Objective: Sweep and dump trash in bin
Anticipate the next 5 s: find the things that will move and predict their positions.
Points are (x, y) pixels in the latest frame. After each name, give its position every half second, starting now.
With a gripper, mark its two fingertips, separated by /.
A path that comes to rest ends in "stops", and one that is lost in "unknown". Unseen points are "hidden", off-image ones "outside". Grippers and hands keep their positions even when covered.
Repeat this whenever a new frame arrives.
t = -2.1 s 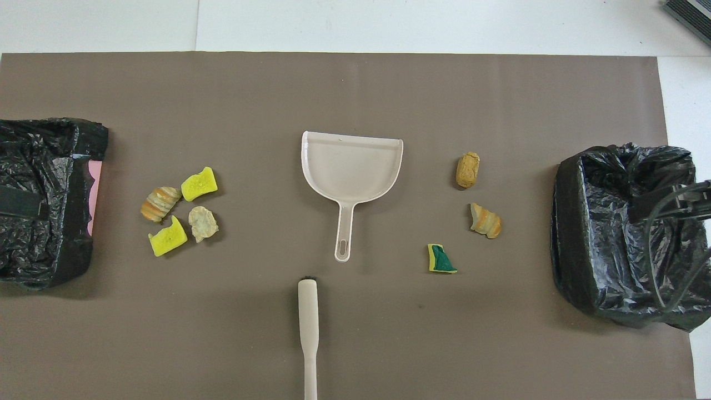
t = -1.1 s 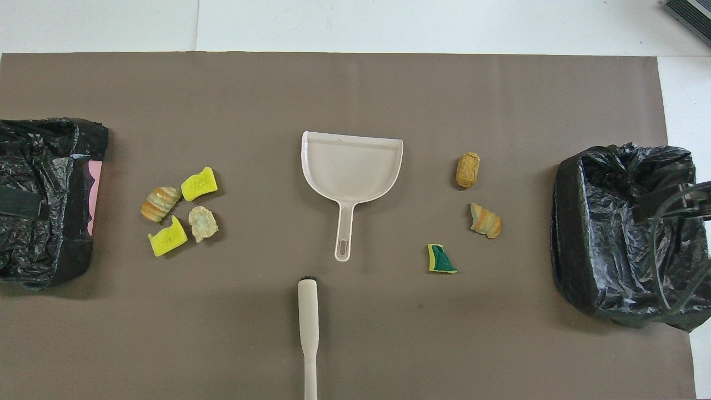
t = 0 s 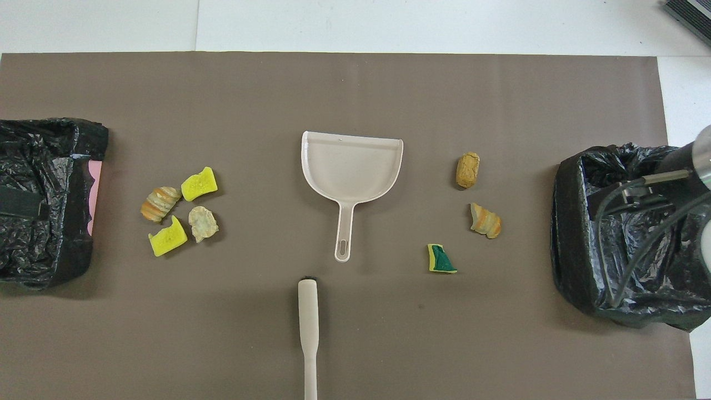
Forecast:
beige dustpan: (351, 174) (351, 174) (351, 174) (351, 174) (351, 174) (351, 174) (352, 164) (357, 149) (360, 157) (371, 179) (384, 209)
robot's left gripper: (41, 212)/outside (41, 212)/outside (41, 212)/outside (41, 212)/outside (41, 212)/outside (41, 212)/outside (41, 213)/outside (72, 210)/(6, 209) (213, 246)/(156, 248) (286, 312)/(236, 311) (323, 363)/(279, 360)
robot's right gripper: (655, 203)/(593, 211) (554, 179)/(499, 186) (453, 182)/(405, 183) (389, 204)/(345, 201) (366, 230)/(327, 228) (356, 230)/(338, 228) (355, 218)/(342, 218) (390, 211)/(375, 216) (420, 203)/(409, 214) (442, 196)/(437, 210) (451, 196)/(452, 210)

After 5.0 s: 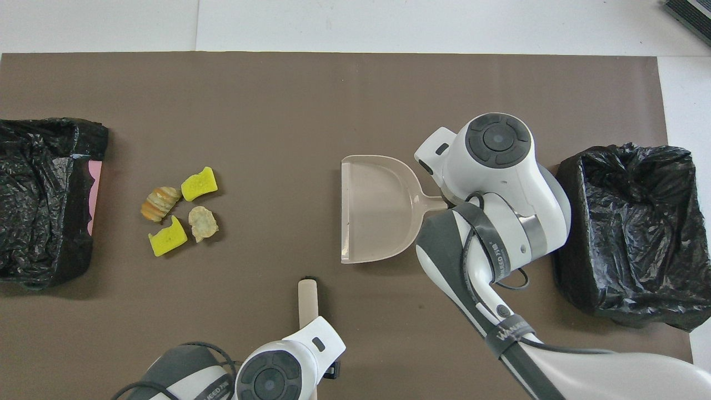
beige dustpan: (384, 209) (386, 216) (378, 226) (383, 224) (378, 218) (371, 222) (358, 231) (348, 236) stops
beige hand brush: (309, 342) (309, 342) (309, 342) (310, 343) (311, 341) (279, 319) (196, 271) (132, 235) (103, 201) (125, 214) (178, 232)
yellow sponge piece: (199, 184) (199, 184) (199, 184) (199, 184) (199, 184) (199, 184) (199, 184) (199, 184) (199, 184) (199, 184) (221, 182)
yellow sponge piece: (168, 238) (168, 238) (168, 238) (168, 238) (168, 238) (168, 238) (168, 238) (168, 238) (168, 238) (168, 238) (207, 250)
striped croissant piece: (160, 202) (160, 202) (160, 202) (160, 202) (160, 202) (160, 202) (160, 202) (160, 202) (160, 202) (161, 202) (204, 211)
pale bread piece: (202, 223) (202, 223) (202, 223) (202, 223) (202, 223) (202, 223) (202, 223) (202, 223) (202, 223) (202, 223) (238, 232)
robot's left gripper: (322, 362)/(277, 359) (332, 382)/(289, 378) (332, 385)/(292, 382) (332, 391)/(301, 388) (319, 390)/(307, 389) (292, 365)/(278, 366) (203, 315)/(188, 317) (124, 287)/(110, 289) (95, 246)/(80, 246) (123, 260)/(111, 259) (177, 271)/(164, 270)
robot's right gripper: (451, 196)/(451, 210) (450, 201)/(452, 215) (441, 206)/(443, 219) (443, 199)/(446, 212) (438, 201)/(440, 215) (435, 204)/(436, 218) (416, 216)/(418, 230) (407, 223)/(408, 237) (406, 223)/(407, 236) stops

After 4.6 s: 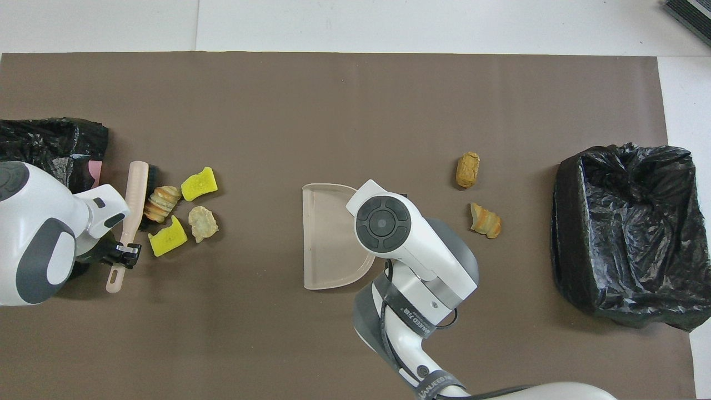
beige hand brush: (131, 219) (190, 236) (249, 253) (288, 258) (275, 237) (221, 194) (205, 177) (220, 190) (240, 221) (271, 240) (287, 250)
yellow sponge piece: (199, 184) (227, 182) (256, 179) (268, 178) (268, 178) (268, 178) (268, 178) (269, 181) (280, 198) (301, 213) (315, 219)
yellow sponge piece: (168, 238) (218, 253) (268, 268) (305, 273) (317, 270) stops
striped croissant piece: (161, 202) (215, 213) (270, 223) (320, 231) (343, 234) stops
pale bread piece: (202, 223) (247, 234) (292, 245) (331, 257) (348, 262) stops
robot's left gripper: (130, 263)/(117, 262) (190, 275)/(178, 274) (255, 296)/(243, 295) (303, 306)/(291, 305) (290, 288)/(277, 288) (218, 242)/(205, 240) (176, 209)/(165, 204) (207, 229)/(197, 222) (214, 261)/(204, 255) (251, 284)/(241, 278) (273, 299)/(263, 294)

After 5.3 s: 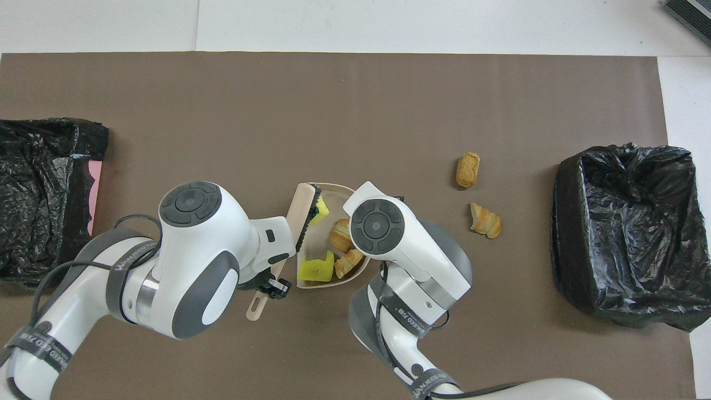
beige dustpan: (339, 236) (339, 236) (339, 234) (339, 234) (339, 234) (340, 233) (340, 233) (347, 228) (390, 188) (497, 180) (588, 189)
beige hand brush: (289, 244) (291, 254) (293, 288) (287, 302) (274, 326) (267, 319) (272, 295) (248, 271) (156, 210) (133, 216) (181, 241)
yellow sponge piece: (318, 211) (320, 221) (325, 252) (319, 254) (313, 265) (309, 260) (314, 247) (320, 240) (360, 202) (469, 197) (564, 207)
yellow sponge piece: (315, 269) (315, 269) (318, 270) (317, 271) (317, 271) (317, 270) (318, 268) (323, 262) (364, 226) (475, 221) (573, 232)
striped croissant piece: (343, 234) (343, 234) (344, 233) (344, 233) (344, 233) (345, 232) (345, 232) (352, 228) (398, 189) (501, 179) (594, 185)
pale bread piece: (348, 262) (348, 262) (350, 261) (350, 261) (350, 261) (351, 261) (351, 261) (357, 256) (400, 220) (512, 210) (608, 217)
robot's left gripper: (274, 292)/(263, 287) (273, 300)/(262, 294) (279, 341)/(268, 335) (273, 349)/(262, 343) (259, 375)/(248, 369) (250, 375)/(237, 368) (258, 348)/(245, 343) (244, 326)/(231, 323) (159, 269)/(143, 268) (105, 266)/(89, 265) (195, 302)/(179, 302)
robot's right gripper: (402, 225)/(403, 238) (403, 225)/(403, 238) (405, 225)/(405, 238) (405, 225)/(405, 238) (405, 225)/(405, 238) (406, 226)/(406, 239) (406, 226)/(406, 239) (412, 222)/(411, 236) (463, 184)/(462, 198) (561, 160)/(563, 175) (693, 168)/(697, 184)

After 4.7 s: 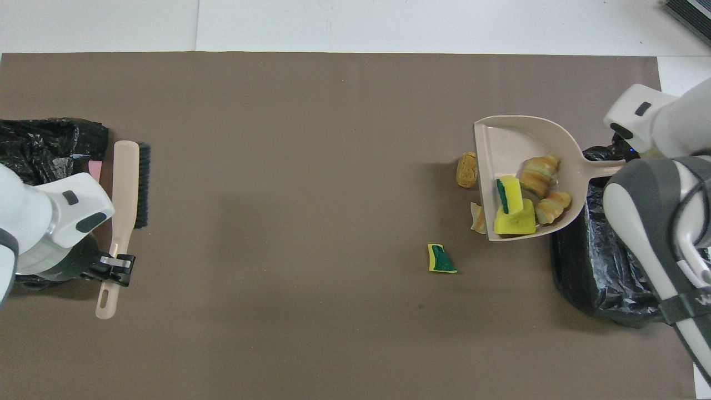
beige dustpan: (537, 177) (617, 196) (680, 213) (669, 225) (688, 234) (699, 237) (690, 235) (695, 236) (641, 225) (541, 206) (472, 192)
beige hand brush: (124, 218) (213, 254) (297, 287) (324, 303) (329, 309) (333, 313) stops
yellow sponge piece: (509, 196) (596, 214) (662, 230) (625, 239) (622, 242) (630, 243) (628, 245) (634, 247) hidden (634, 247) hidden
yellow sponge piece: (515, 220) (605, 238) (674, 255) (633, 262) (629, 265) (643, 266) (643, 267) (648, 270) hidden hidden hidden
striped croissant piece: (539, 176) (626, 191) (694, 205) (664, 219) (676, 230) (684, 232) (631, 221) (602, 217) hidden (599, 224) hidden
pale bread piece: (552, 207) (640, 223) (709, 238) (672, 252) (680, 266) (689, 269) (640, 263) (608, 267) hidden (608, 267) hidden
robot's left gripper: (122, 278)/(106, 277) (230, 316)/(215, 315) (316, 335)/(302, 337) (335, 349)/(322, 350) (340, 357)/(327, 357) (344, 359)/(331, 359) (347, 353)/(335, 354) (349, 344)/(311, 349) (298, 284)/(254, 295) (217, 260)/(171, 265) (140, 235)/(88, 238)
robot's right gripper: (609, 159)/(612, 174) outside outside outside outside outside outside outside outside (622, 225)/(617, 239) (526, 240)/(516, 250)

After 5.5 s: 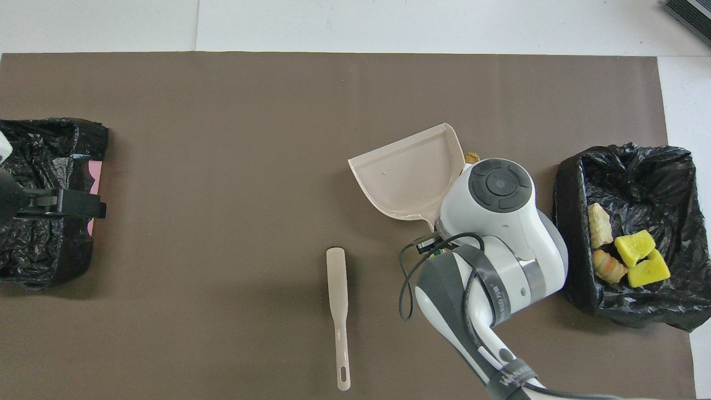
beige dustpan: (413, 179) (387, 171) (361, 163) (347, 159) stops
beige hand brush: (339, 313) (339, 313) (339, 313) (339, 313) (339, 313) (339, 313) (339, 313) (339, 313) (339, 313) (341, 315) (362, 321)
robot's left gripper: (95, 210)/(33, 212) (69, 213)/(1, 213) (69, 203)/(3, 202) (69, 203)/(3, 201) (69, 203)/(3, 201) (69, 203)/(3, 201) (69, 203)/(3, 201) (69, 203)/(3, 201) (69, 203)/(3, 201) (72, 203)/(6, 201) (90, 166)/(26, 163)
robot's right gripper: (443, 237)/(430, 242) (378, 229)/(365, 230) (359, 216)/(342, 217) (374, 225)/(332, 228) (380, 278)/(335, 286) (390, 320)/(343, 327) (367, 327)/(324, 333) (362, 338)/(327, 343) (356, 337)/(334, 340) (353, 340)/(342, 341) (390, 343)/(379, 343)

